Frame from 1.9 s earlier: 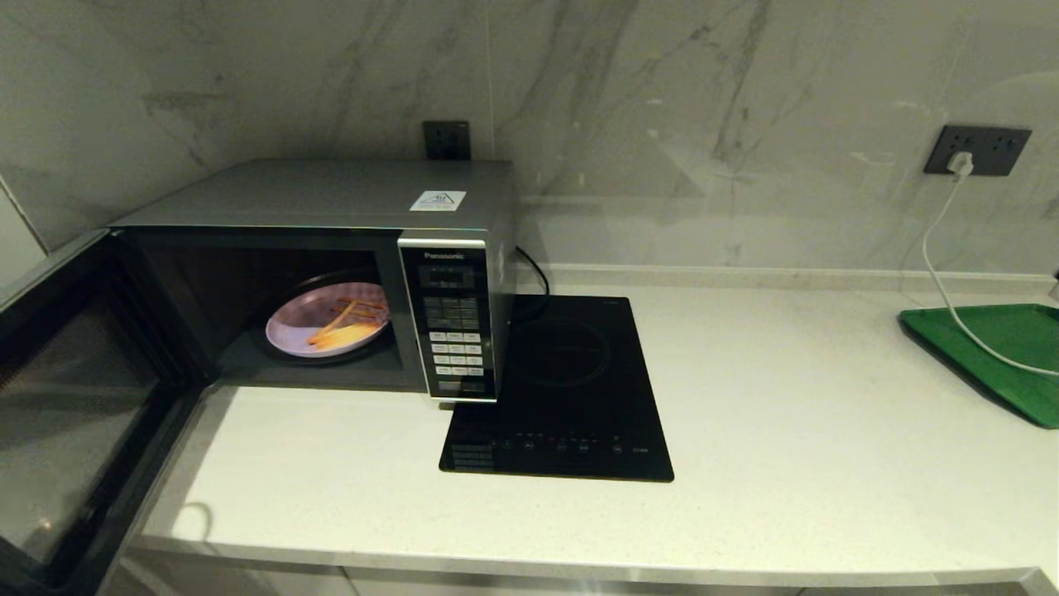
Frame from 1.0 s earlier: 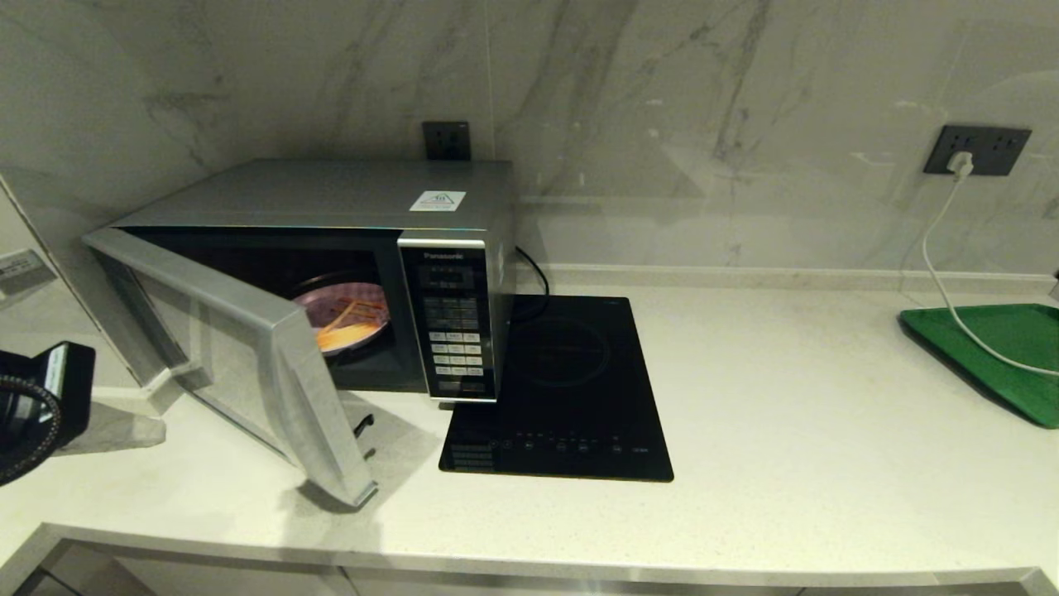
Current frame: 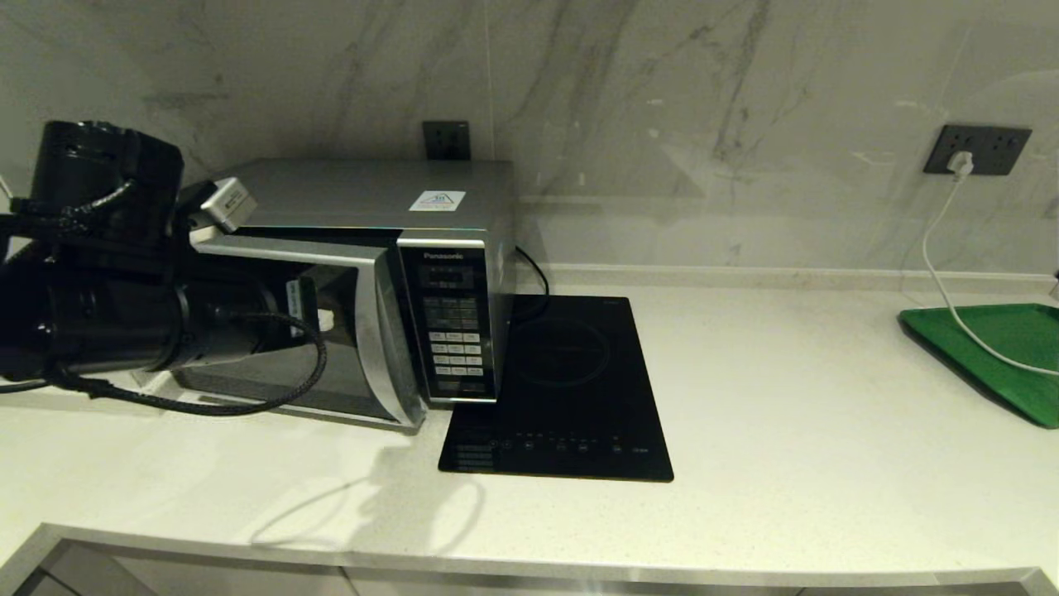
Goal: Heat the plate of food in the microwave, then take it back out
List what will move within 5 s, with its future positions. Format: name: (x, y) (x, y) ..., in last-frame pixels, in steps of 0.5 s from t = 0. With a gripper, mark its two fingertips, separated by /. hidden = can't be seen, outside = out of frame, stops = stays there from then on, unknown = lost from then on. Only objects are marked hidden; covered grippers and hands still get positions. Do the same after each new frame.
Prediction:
robot's left gripper: (324, 306)/(326, 306) (354, 287)/(356, 287) (381, 276)/(383, 275) (388, 285)/(390, 285) (315, 320)/(317, 320) (17, 471)/(20, 472) outside outside outside outside outside

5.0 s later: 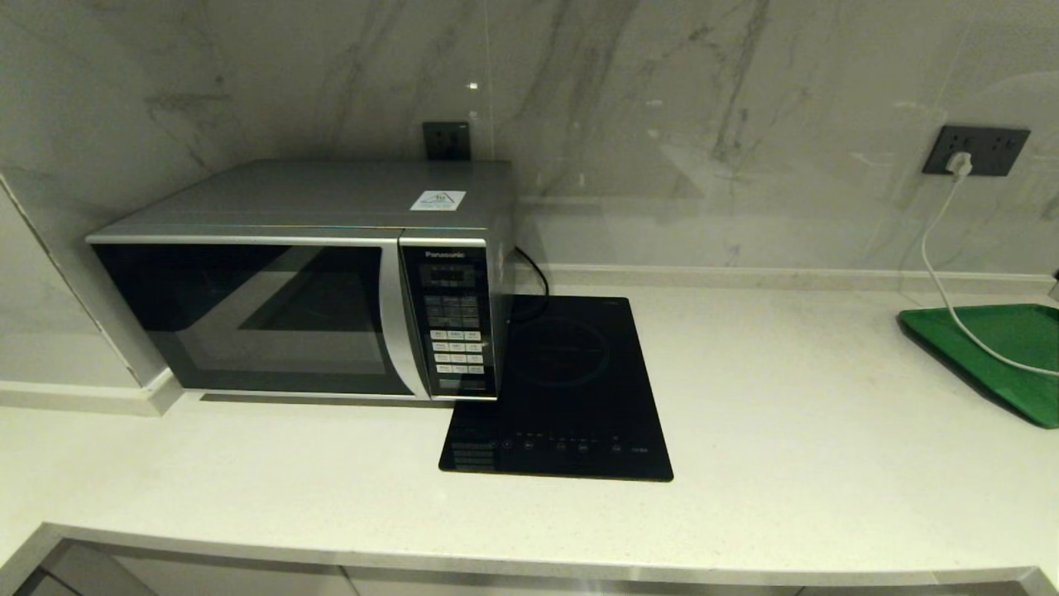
robot's left gripper: outside outside (170, 247)/(170, 246) (223, 69)/(224, 67) (253, 264)/(251, 257) (271, 310)/(263, 292) (300, 335)/(291, 328) (330, 341)/(324, 339) (363, 342)/(360, 348) (386, 337)/(387, 347) (402, 335)/(406, 351)

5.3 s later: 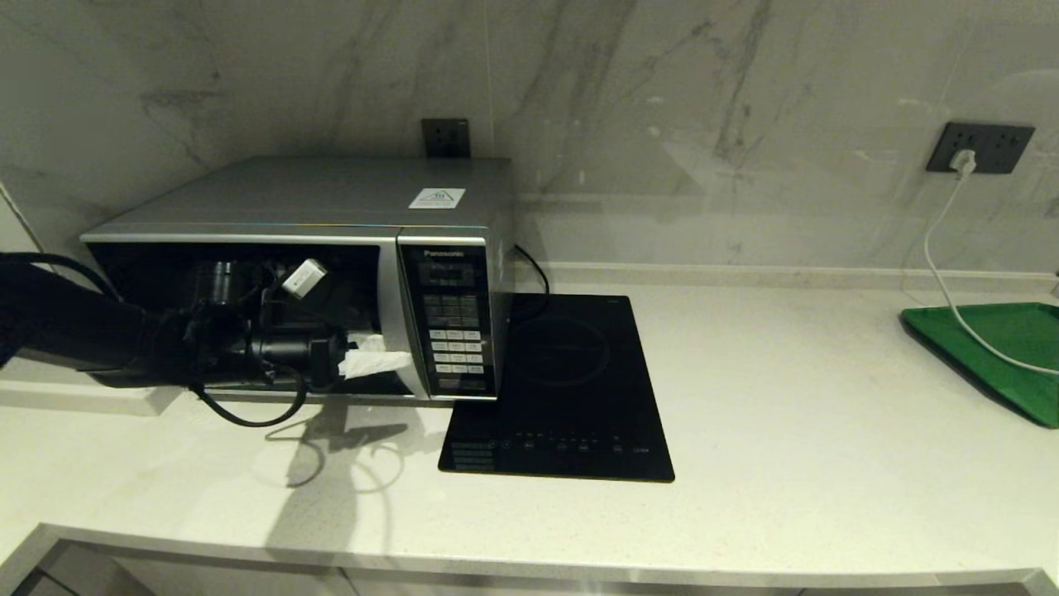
robot's left gripper: (408, 337)/(412, 354) (405, 339)/(407, 354) (372, 353)/(373, 367) (376, 335)/(382, 351) (409, 338)/(413, 356) (390, 360)/(382, 365) (354, 374)/(352, 375) (275, 390)/(293, 394) (175, 327)/(177, 327) (237, 125)/(239, 125) (397, 194)/(399, 195)

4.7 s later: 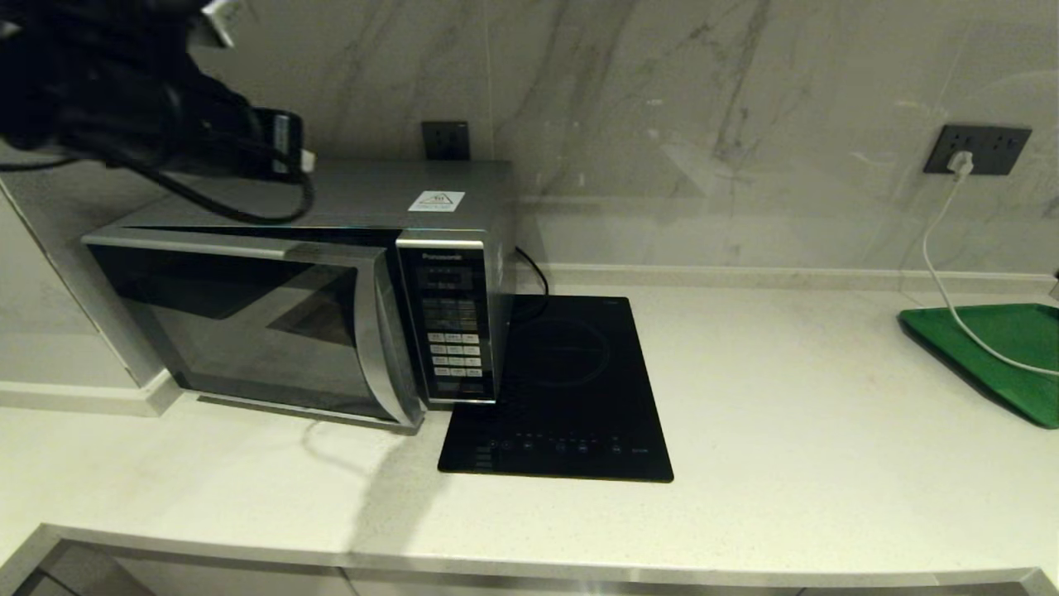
silver microwave door with dark window: (252, 326) (252, 326) (252, 326) (245, 335) (238, 347) (193, 386) (102, 419) (60, 414) (63, 417) (75, 421) (75, 421)
robot's left gripper: (309, 147)/(311, 147) (402, 204)/(404, 204) (389, 217)/(391, 217) (358, 238)/(360, 238) (307, 234)/(309, 234) (223, 279)/(226, 280) (161, 298)/(164, 298) (163, 321)/(166, 321) (205, 339)/(206, 337) (135, 329)/(136, 326) (98, 366)/(99, 364)

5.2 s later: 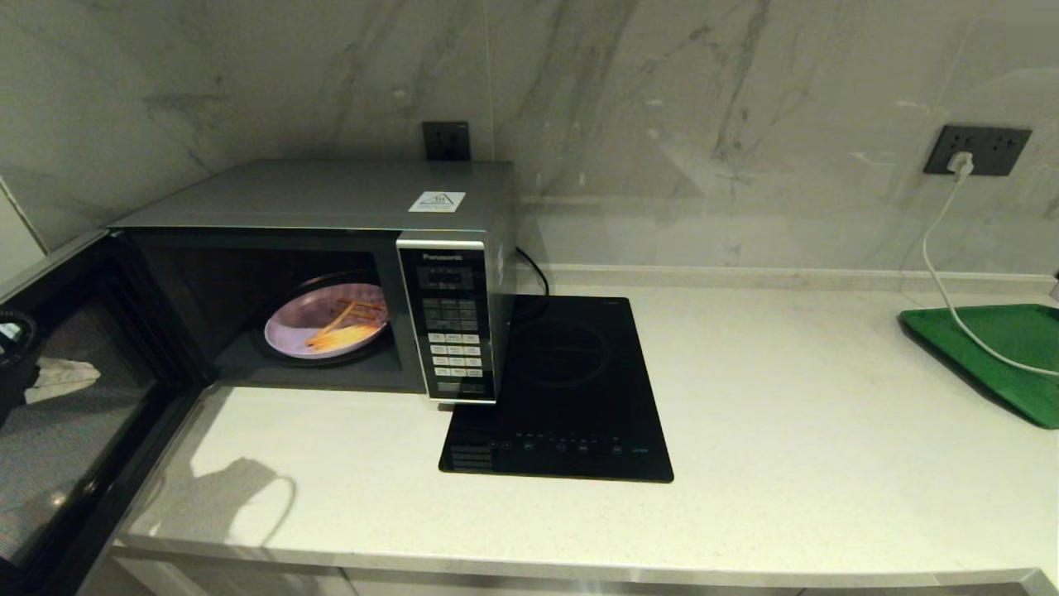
robot's left gripper: (98, 367)/(99, 364) (83, 326)/(84, 324) (152, 390)/(154, 388) (155, 400)/(157, 398) (136, 394)/(137, 392) (149, 402)/(150, 400) (177, 403)/(178, 400) (257, 379)/(267, 331) (287, 400)/(308, 336) (285, 392)/(307, 323) (288, 391)/(309, 323)

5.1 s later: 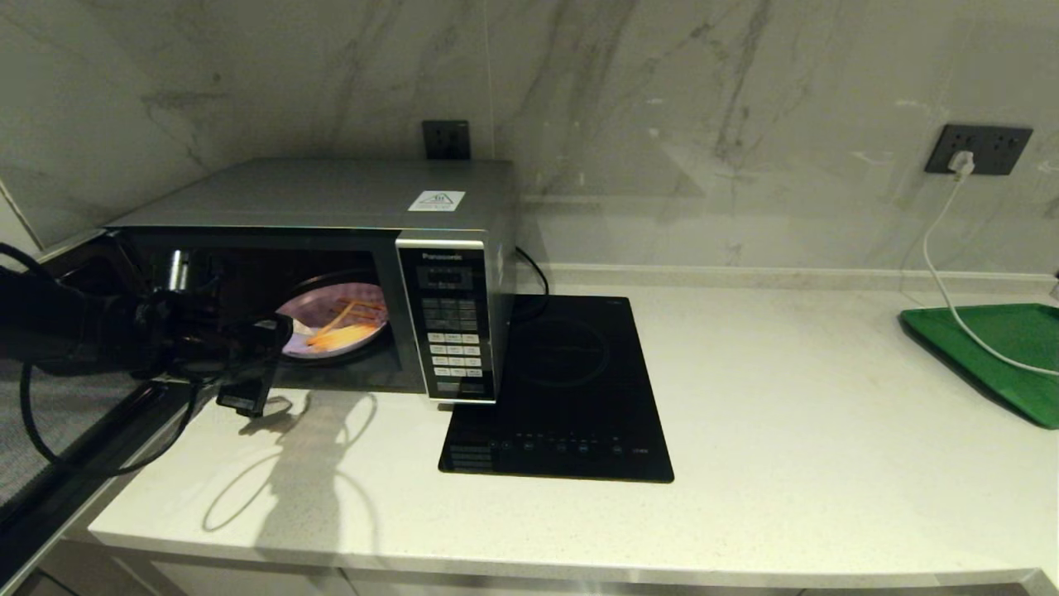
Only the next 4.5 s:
purple plate of fries: (328, 320) (328, 320) (328, 320) (325, 330) (329, 335) (332, 328) (334, 318) (306, 340) (280, 391) (295, 434)
robot's left gripper: (288, 391)/(310, 323) (293, 400)/(316, 333) (297, 406)/(320, 338) (305, 389)/(315, 359) (309, 375)/(311, 370) (310, 360)/(312, 355) (304, 349)/(305, 344) (272, 366)/(274, 361) (216, 429)/(219, 424) (249, 494)/(254, 488)

